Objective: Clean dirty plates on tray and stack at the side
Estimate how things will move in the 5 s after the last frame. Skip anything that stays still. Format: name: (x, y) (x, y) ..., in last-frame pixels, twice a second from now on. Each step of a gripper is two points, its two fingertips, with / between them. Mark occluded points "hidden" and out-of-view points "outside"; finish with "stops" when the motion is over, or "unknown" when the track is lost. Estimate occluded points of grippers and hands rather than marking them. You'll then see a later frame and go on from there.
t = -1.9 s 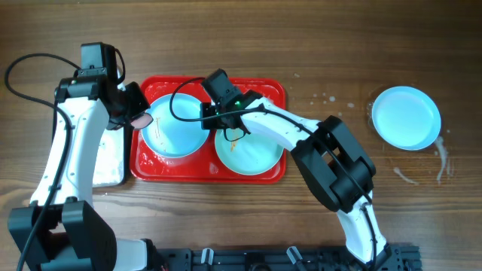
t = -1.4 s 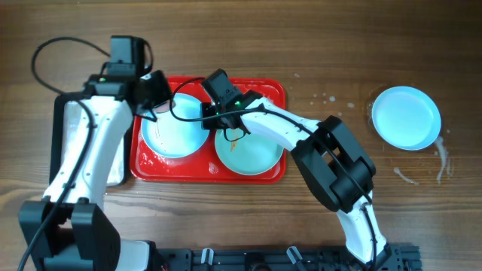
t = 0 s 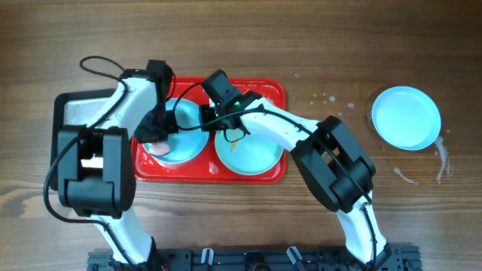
pink sponge: (159, 148) (177, 127) (186, 116) (168, 125) (172, 121) (169, 123) (160, 131) (155, 149) (165, 141) (176, 119) (158, 137)
light blue plate: (175, 131) (178, 121) (179, 116) (175, 124) (175, 125) (175, 125) (174, 128) (173, 134) (173, 131) (175, 125) (172, 132)
robot's left gripper: (159, 143)/(159, 143) (163, 115)/(163, 115) (192, 110)/(192, 109) (159, 132)/(159, 132) (184, 104)/(184, 104) (155, 136)/(155, 136) (190, 112)/(190, 112) (177, 155)/(177, 155) (150, 138)/(150, 138) (192, 108)/(192, 108) (155, 131)/(155, 131)

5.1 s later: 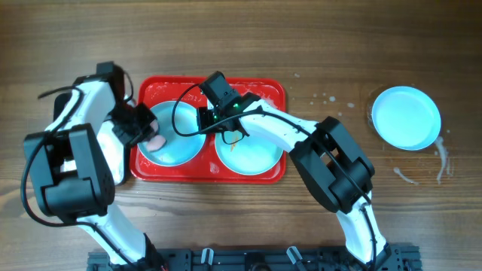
pink sponge: (154, 141) (162, 118) (188, 111) (165, 131) (175, 146) (167, 140) (152, 128) (140, 114) (135, 102) (138, 109) (139, 110)
light blue plate: (172, 133) (172, 125) (174, 123) (175, 128) (174, 129) (174, 129) (173, 129) (178, 118) (194, 92) (225, 70) (207, 79)
robot's left gripper: (155, 138)/(155, 138) (160, 121)/(160, 121) (196, 102)/(196, 102) (160, 127)/(160, 127) (172, 148)/(172, 148) (181, 111)/(181, 111) (153, 126)/(153, 126) (132, 97)/(132, 97) (130, 94)/(130, 94) (134, 103)/(134, 103) (134, 103)/(134, 103)
robot's right gripper: (203, 124)/(203, 124) (204, 123)/(204, 123) (206, 120)/(206, 120) (205, 121)/(205, 121) (205, 121)/(205, 121) (206, 120)/(206, 120) (205, 121)/(205, 121) (204, 122)/(204, 122) (232, 82)/(232, 82) (252, 83)/(252, 83) (237, 92)/(237, 92)

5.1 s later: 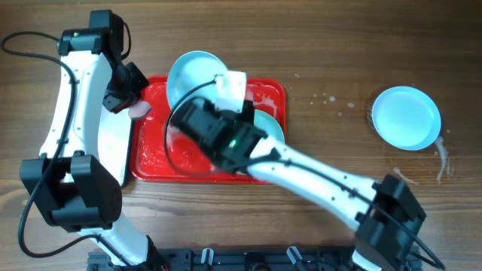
pink sponge: (139, 110) (172, 122) (184, 126) (182, 119) (179, 124) (177, 132) (171, 138) (161, 138) (150, 138) (149, 132) (148, 129)
light blue plate: (198, 84) (192, 101) (193, 103) (192, 103) (191, 109) (190, 117) (189, 121) (188, 118) (187, 115) stops
robot's left gripper: (135, 103)/(135, 103) (170, 110)/(170, 110) (183, 123)/(183, 123) (172, 112)/(172, 112) (177, 109)/(177, 109) (182, 125)/(182, 125) (167, 132)/(167, 132) (154, 136)/(154, 136) (143, 134)/(143, 134) (143, 125)/(143, 125) (143, 124)/(143, 124)
robot's right gripper: (234, 93)/(235, 93) (224, 109)/(224, 109) (226, 106)/(227, 106) (223, 109)/(223, 109) (226, 108)/(226, 108) (226, 111)/(227, 111) (219, 116)/(220, 116) (220, 115)/(220, 115) (220, 112)/(220, 112) (232, 71)/(235, 71) (206, 112)/(222, 112)

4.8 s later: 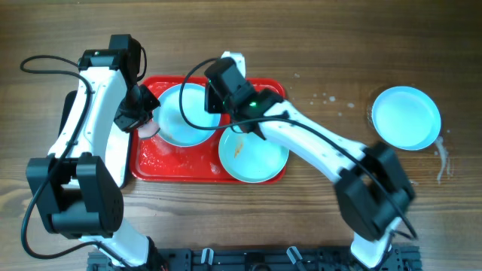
light blue plate: (186, 114) (184, 115) (183, 110) (209, 67) (237, 58) (235, 57) (227, 72) (229, 81) (236, 87) (251, 94) (289, 84)
pale green stained plate: (253, 150) (253, 150) (253, 150) (253, 150) (253, 150) (253, 150) (253, 150) (253, 150) (253, 155) (253, 162) (251, 164)
robot's left gripper: (143, 124)/(143, 124) (143, 124)/(143, 124) (143, 124)/(143, 124) (144, 123)/(144, 123) (145, 121)/(145, 121) (146, 118)/(146, 118) stops
robot's right gripper: (208, 92)/(227, 92) (206, 113)/(219, 113) (211, 112)/(211, 112) (251, 63)/(251, 63) (270, 75)/(270, 75) (266, 58)/(267, 58) (240, 73)/(240, 73) (241, 71)/(241, 71) (239, 75)/(239, 75) (257, 86)/(257, 86) (269, 75)/(269, 75)

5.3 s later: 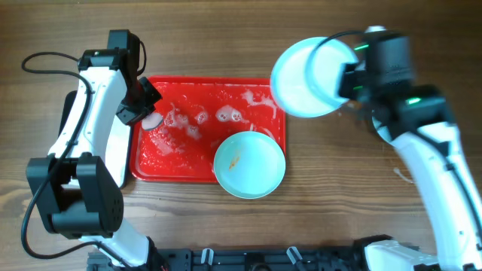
light blue plate: (315, 78) (414, 92) (414, 114) (407, 117) stops
pale green stained plate: (249, 165) (249, 165) (249, 165) (249, 165) (249, 165) (250, 165) (251, 165) (252, 166) (252, 166) (250, 165) (240, 167)
robot's right gripper: (359, 74)/(359, 74) (442, 121)/(442, 121) (435, 142)/(435, 142) (410, 94)/(425, 116) (284, 153)/(293, 156) (275, 178)/(285, 181) (274, 176)/(282, 178) (277, 175)/(286, 177) (270, 178)/(284, 182) (270, 184)/(279, 186) (270, 181)/(272, 181)

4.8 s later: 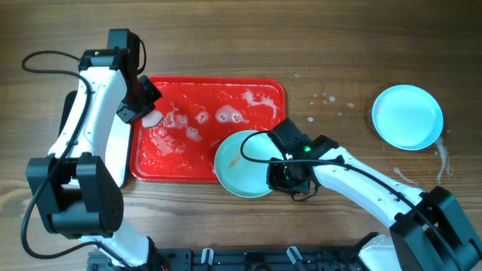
pink sponge: (151, 119) (151, 119) (151, 119) (161, 119) (193, 120) (211, 115) (199, 132) (204, 130) (208, 125) (211, 123) (219, 120)
pale green stained plate: (249, 164) (230, 150) (224, 138) (219, 128) (217, 119) (217, 119) (213, 128) (212, 125) (213, 120) stops
robot's left gripper: (147, 113)/(147, 112) (147, 112)/(147, 112) (147, 112)/(147, 112) (158, 112)/(158, 112) (189, 110)/(189, 110) (213, 104)/(213, 104) (199, 123)/(199, 123) (220, 121)/(220, 121) (190, 124)/(190, 124) (239, 127)/(239, 127) (193, 114)/(193, 114)
robot's right gripper: (271, 186)/(278, 188) (260, 154)/(260, 154) (251, 126)/(259, 126) (251, 122)/(253, 122) (248, 121)/(249, 121) stops

